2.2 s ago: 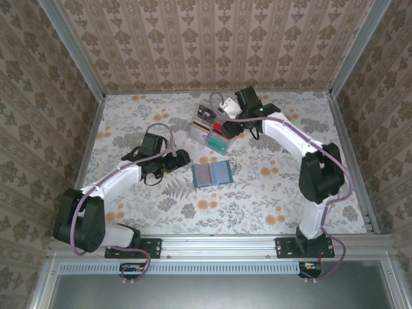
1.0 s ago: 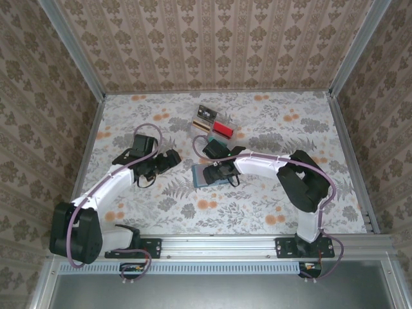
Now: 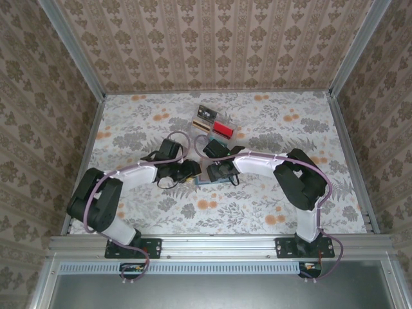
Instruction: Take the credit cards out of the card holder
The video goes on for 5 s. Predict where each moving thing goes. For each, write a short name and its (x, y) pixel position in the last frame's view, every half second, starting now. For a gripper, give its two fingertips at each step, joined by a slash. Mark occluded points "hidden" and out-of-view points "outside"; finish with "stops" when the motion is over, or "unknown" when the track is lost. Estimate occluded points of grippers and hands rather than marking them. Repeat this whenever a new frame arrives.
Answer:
robot's left gripper: (194, 176)/(200, 172) (200, 173)/(206, 169) (209, 166)/(214, 162) (216, 166)/(224, 159) (186, 167)/(200, 155) (170, 173)/(185, 159) (177, 173)/(188, 163) (191, 171)/(199, 165) (197, 173)/(202, 169) stops
robot's right gripper: (215, 175)/(230, 170) (215, 174)/(230, 170) (219, 166)/(233, 164) (231, 159)/(246, 159) (211, 172)/(227, 170) (209, 172)/(225, 168) (211, 173)/(224, 170) stops

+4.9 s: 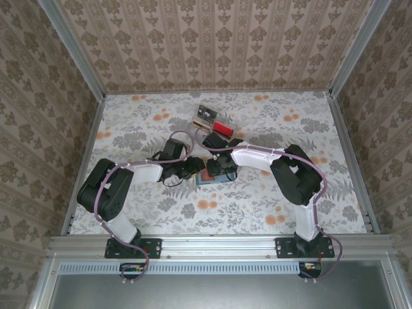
blue card holder: (214, 172) (214, 172) (214, 172) (214, 172) (213, 172) (209, 174) (206, 175) stops
robot's right gripper: (213, 172)/(223, 170) (213, 172)/(223, 170) (213, 172)/(223, 170) (214, 172)/(223, 170) (213, 173)/(225, 171) (219, 160)/(234, 159) (220, 163)/(230, 163) (213, 171)/(219, 171) (214, 174)/(220, 174) stops

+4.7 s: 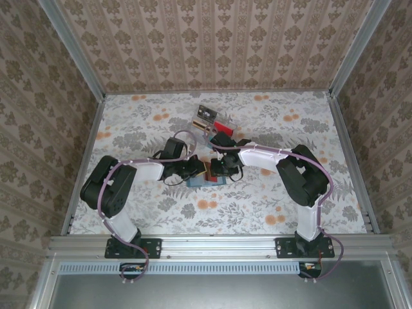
red credit card: (210, 172) (201, 169) (200, 158) (200, 145) (200, 133) (204, 133) (219, 125) (222, 124) (222, 126) (223, 128) hidden
robot's left gripper: (205, 170)/(205, 170) (195, 167)/(195, 167) (186, 148)/(186, 148) (192, 136)/(192, 136) (193, 133)/(193, 133) (189, 147)/(194, 137) (174, 161)/(187, 148) (173, 163)/(187, 150) stops
robot's right gripper: (214, 174)/(219, 174) (214, 174)/(220, 174) (207, 147)/(216, 152) (204, 139)/(209, 145) (205, 133)/(206, 135) (210, 138)/(211, 138) (226, 124)/(226, 124) (224, 123)/(224, 123) (225, 125)/(225, 124) (224, 126)/(224, 125) (220, 128)/(227, 121)

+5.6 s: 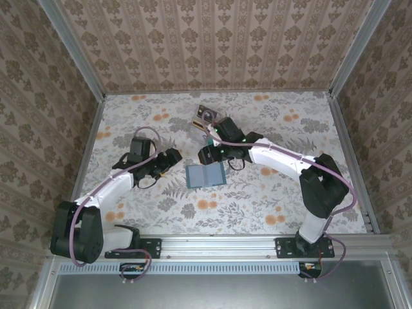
robot's left gripper: (168, 168)/(180, 158) (181, 172)/(189, 168) (187, 178)/(195, 174) (191, 178)/(195, 176) (194, 177)/(196, 175) (194, 177)/(196, 175) (192, 176)/(196, 174) (192, 175)/(196, 173) (194, 178)/(198, 175) stops
robot's right gripper: (202, 157)/(215, 153) (206, 173)/(218, 172) stops

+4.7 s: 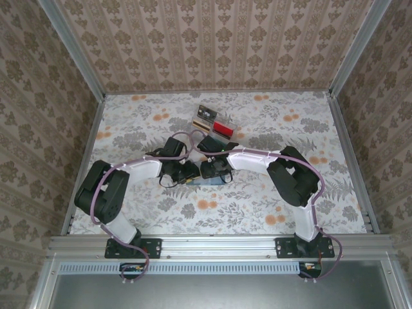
robot's left gripper: (194, 178)/(198, 176) (197, 177)/(198, 176) (203, 170)/(208, 168) (213, 171)/(222, 166) (209, 165)/(215, 162) (217, 172)/(220, 170) (197, 159)/(201, 157) (194, 168)/(196, 167) stops
robot's right gripper: (207, 174)/(217, 172) (207, 173)/(217, 171) (215, 159)/(228, 160) (224, 157)/(236, 158) (217, 157)/(228, 159) (219, 156)/(229, 157) (211, 164)/(218, 166) (207, 167)/(212, 169) (206, 167)/(209, 168) stops

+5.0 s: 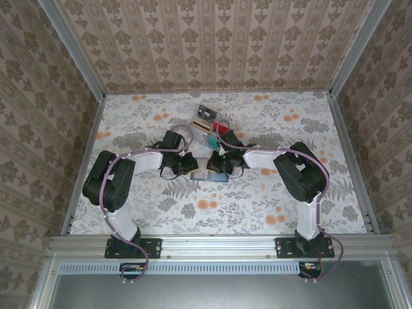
pale pink credit card: (202, 169) (212, 170) (212, 163) (210, 157) (208, 152) (207, 150) (205, 149) (203, 149) (200, 140) (199, 136) (198, 134)
robot's left gripper: (195, 169)/(197, 169) (194, 171)/(196, 170) (195, 167)/(201, 163) (205, 161)/(210, 154) (204, 146)/(204, 146) (203, 144)/(203, 144) (201, 142)/(201, 142) (198, 144)/(198, 143) (175, 166)/(187, 155) (164, 173)/(181, 162) (164, 175)/(181, 164)
robot's right gripper: (208, 168)/(209, 169) (218, 169)/(219, 169) (222, 163)/(222, 163) (216, 155)/(216, 155) (215, 152)/(216, 153) (211, 148)/(214, 153) (211, 154)/(215, 158) (209, 151)/(209, 151) (205, 144)/(206, 144) (201, 136)/(201, 136) (203, 134)/(203, 134)

